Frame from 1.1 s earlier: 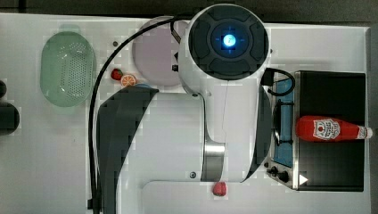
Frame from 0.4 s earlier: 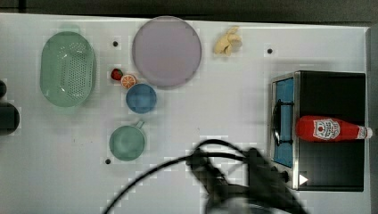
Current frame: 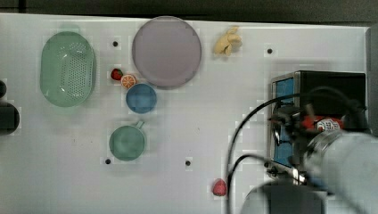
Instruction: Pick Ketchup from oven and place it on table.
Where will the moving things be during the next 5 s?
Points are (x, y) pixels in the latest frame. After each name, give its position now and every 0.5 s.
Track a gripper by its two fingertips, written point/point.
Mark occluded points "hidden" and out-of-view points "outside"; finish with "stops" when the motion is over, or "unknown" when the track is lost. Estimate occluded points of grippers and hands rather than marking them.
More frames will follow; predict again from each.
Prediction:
red ketchup bottle: (331, 129) (331, 129) (331, 129) (331, 129) hidden (318, 117) (239, 99) (213, 111) (212, 115) (211, 120) (212, 115)
gripper: (295, 160)/(280, 122) (320, 155)/(314, 120) (348, 143)/(346, 109) (325, 150)/(323, 121) (323, 140)/(321, 121) (307, 129)/(303, 107) (220, 120)/(210, 101) (203, 129)/(198, 112) (201, 134)/(197, 120) (202, 137)/(197, 118) (202, 126)/(195, 100)

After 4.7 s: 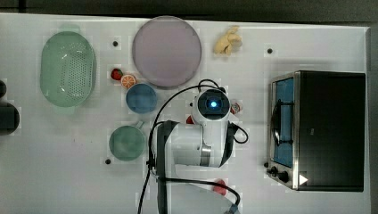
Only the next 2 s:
gripper: (205, 133)/(199, 110) (204, 118)/(196, 87) (224, 116)/(214, 74) (216, 123)/(204, 81) (212, 124)/(200, 83)

